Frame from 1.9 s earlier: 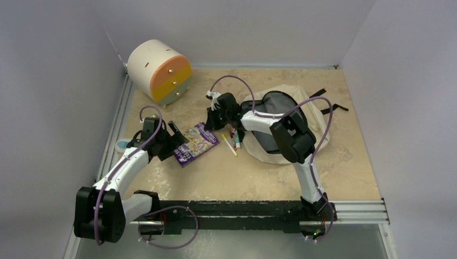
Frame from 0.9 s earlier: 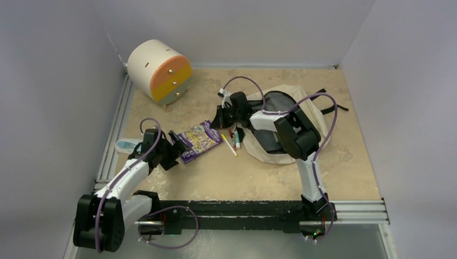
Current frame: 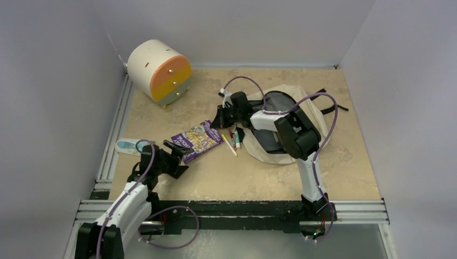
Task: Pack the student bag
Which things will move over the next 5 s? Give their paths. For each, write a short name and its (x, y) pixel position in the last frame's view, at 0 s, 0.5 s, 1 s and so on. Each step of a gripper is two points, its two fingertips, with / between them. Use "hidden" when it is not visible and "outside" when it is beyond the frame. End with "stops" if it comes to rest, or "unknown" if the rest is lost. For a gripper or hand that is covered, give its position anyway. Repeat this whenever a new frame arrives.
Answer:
purple book: (197, 141) (197, 141) (198, 139) (198, 136) (196, 131) (194, 128) (194, 127) (194, 127) (194, 126) stops
robot's left gripper: (186, 166)/(191, 150) (185, 163)/(189, 148) (182, 159)/(186, 149) (183, 148)/(184, 146) (180, 142)/(181, 139) (178, 135)/(180, 133) (178, 135)/(180, 132) (178, 135)/(181, 133) (179, 133)/(181, 130) (179, 133)/(181, 131) (178, 136)/(185, 126)
robot's right gripper: (213, 126)/(213, 126) (213, 126)/(213, 126) (214, 126)/(214, 126) (216, 124)/(216, 124) (217, 119)/(225, 116) (214, 123)/(221, 112) (199, 142)/(204, 129) (194, 138)/(197, 127) (195, 139)/(197, 129) (196, 132)/(196, 129) (198, 132)/(200, 130)

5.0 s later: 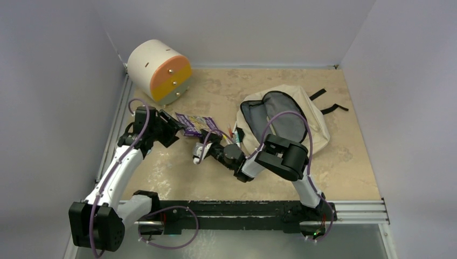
robot's left gripper: (179, 136)/(185, 126) (181, 131)/(186, 122) (184, 130)/(188, 124) (187, 131)/(191, 124) (190, 130)/(193, 125) (192, 131)/(194, 126) (191, 130)/(193, 126) (182, 125)/(184, 122) stops
robot's right gripper: (198, 132)/(200, 130) (200, 134)/(201, 131) (200, 133)/(201, 131) (202, 134)/(203, 132) (203, 135)/(204, 132) (203, 135)/(204, 133) (202, 136)/(204, 130) (206, 128)/(217, 116) (218, 108)/(232, 101) (255, 114)/(271, 112) (263, 109)/(278, 105)

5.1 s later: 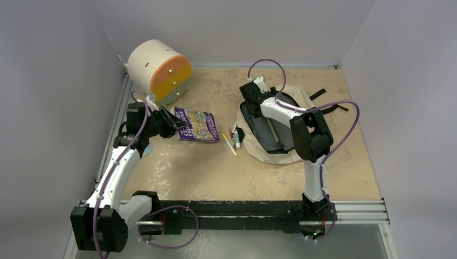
purple book: (196, 125) (198, 126) (199, 127) (201, 120) (218, 112) (238, 109) (248, 109) (257, 110) (263, 111) hidden (268, 114)
beige backpack: (283, 124) (283, 124) (283, 124) (283, 125) (278, 122) (273, 119) stops
teal and white glue stick: (237, 140) (237, 140) (237, 140) (237, 140) (234, 141) (230, 142) stops
robot's left gripper: (185, 126)/(187, 123) (187, 127)/(189, 125) (187, 128)/(189, 125) (189, 123)/(191, 120) (209, 114)/(211, 112) (227, 107)/(230, 105) (238, 110)/(241, 108) (256, 110)/(258, 108) (269, 112)/(271, 110) (274, 110)/(277, 108) (270, 116)/(278, 110)
robot's right gripper: (265, 109)/(280, 105) (269, 108)/(282, 103) (272, 108)/(282, 105) (277, 107)/(277, 107) (270, 93)/(270, 93) (266, 95)/(266, 95) (265, 91)/(265, 91) stops

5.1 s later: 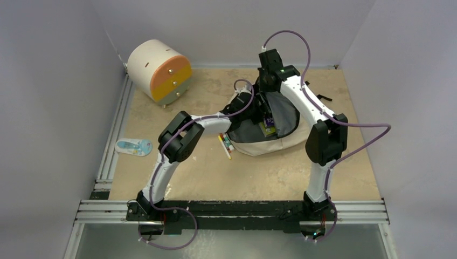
robot's left gripper: (268, 117)/(277, 110) (255, 125)/(265, 118) (234, 116)/(245, 110) (218, 125)/(231, 121) (223, 126)/(235, 122) (228, 122)/(239, 119) (235, 124)/(238, 123) (238, 121)/(239, 121) (238, 118)/(239, 118) (237, 119)/(238, 119) (234, 124)/(235, 124)
robot's right gripper: (265, 89)/(265, 89) (266, 91)/(266, 91) (261, 94)/(269, 93) (280, 97)/(294, 98) (282, 100)/(294, 102) (281, 102)/(290, 103) (281, 101)/(290, 103) (285, 102)/(287, 102) (281, 97)/(281, 97) (247, 114)/(247, 114) (237, 120)/(241, 119)

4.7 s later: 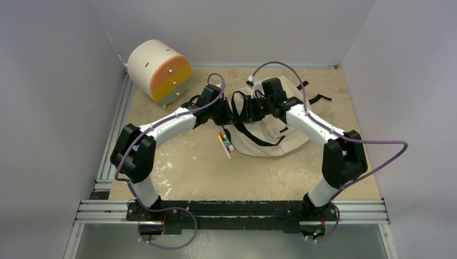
robot's left gripper: (236, 122)/(237, 121) (234, 125)/(234, 125) (233, 127)/(234, 126) (231, 129)/(232, 128) (231, 128)/(231, 128) (227, 114)/(236, 115) (273, 127)/(280, 133) (280, 136)/(287, 142) (279, 140)/(286, 145) stops
robot's right gripper: (238, 120)/(242, 119) (245, 111)/(249, 111) (250, 124)/(253, 124) (244, 129)/(249, 129) (244, 124)/(250, 123) (276, 113)/(287, 118) (299, 126)/(308, 137) (301, 134)/(308, 145) stops

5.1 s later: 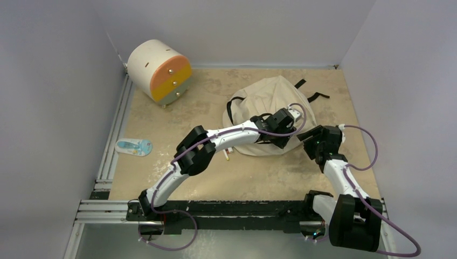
robot's left gripper: (278, 138)/(285, 144) (275, 134)/(282, 139) (274, 134)/(282, 139) (275, 133)/(282, 139) (275, 133)/(282, 138) (276, 132)/(280, 135) (275, 132)/(276, 133) (266, 128)/(267, 128) (263, 123)/(264, 123) (250, 108)/(250, 108) (263, 121)/(271, 125)
robot's right gripper: (298, 135)/(305, 146) (298, 136)/(304, 147) (292, 136)/(297, 146) (294, 138)/(294, 138) stops

